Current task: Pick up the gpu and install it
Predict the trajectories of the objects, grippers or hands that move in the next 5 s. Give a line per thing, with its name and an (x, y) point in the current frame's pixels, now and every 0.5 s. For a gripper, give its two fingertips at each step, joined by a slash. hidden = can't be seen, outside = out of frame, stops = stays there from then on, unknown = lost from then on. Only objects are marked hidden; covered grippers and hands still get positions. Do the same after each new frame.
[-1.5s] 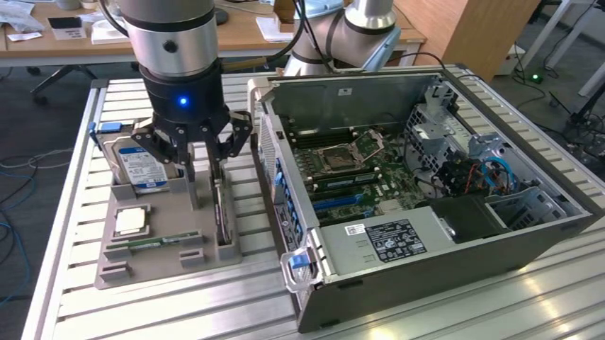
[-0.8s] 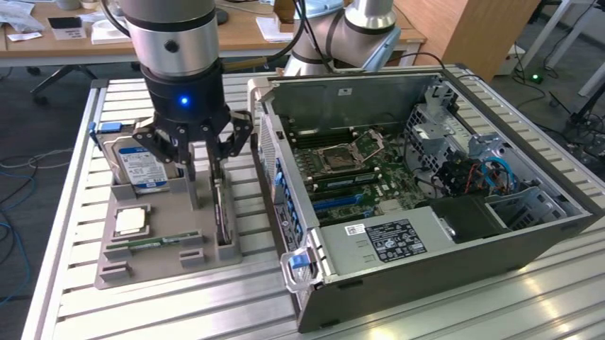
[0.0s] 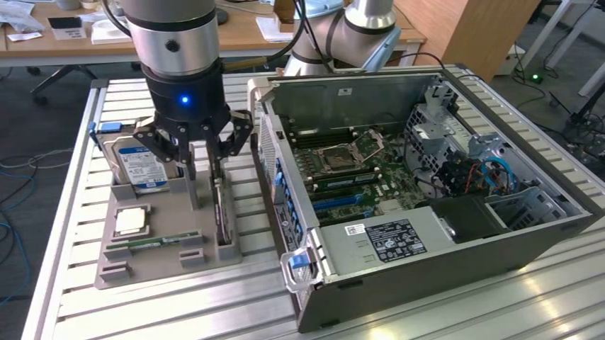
gripper: (218, 174)/(195, 176) (218, 176)/(195, 178) (219, 179)/(196, 181) (219, 181)/(196, 183) (219, 181)/(196, 183) (220, 187)/(198, 190) stops

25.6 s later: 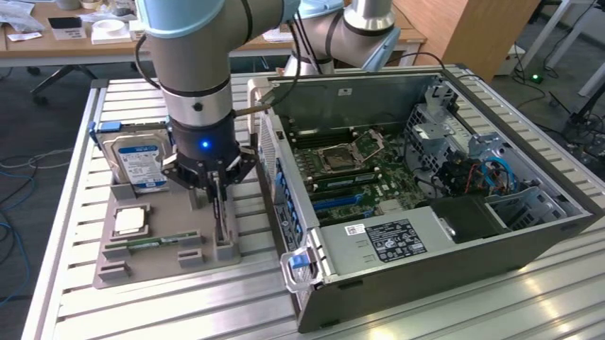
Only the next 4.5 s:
graphics card: (218, 205) (217, 198) (216, 190) (215, 181) (213, 171) (211, 160) (210, 149) (209, 138) (207, 126) (206, 117)
gripper: (223, 197)/(213, 198) (222, 191)/(211, 192) (221, 183)/(210, 184) (220, 175)/(209, 176) (219, 166)/(207, 167) (218, 157)/(206, 158) (216, 145)/(204, 146) (214, 126)/(201, 127) (213, 120)/(200, 121) (213, 117)/(199, 118)

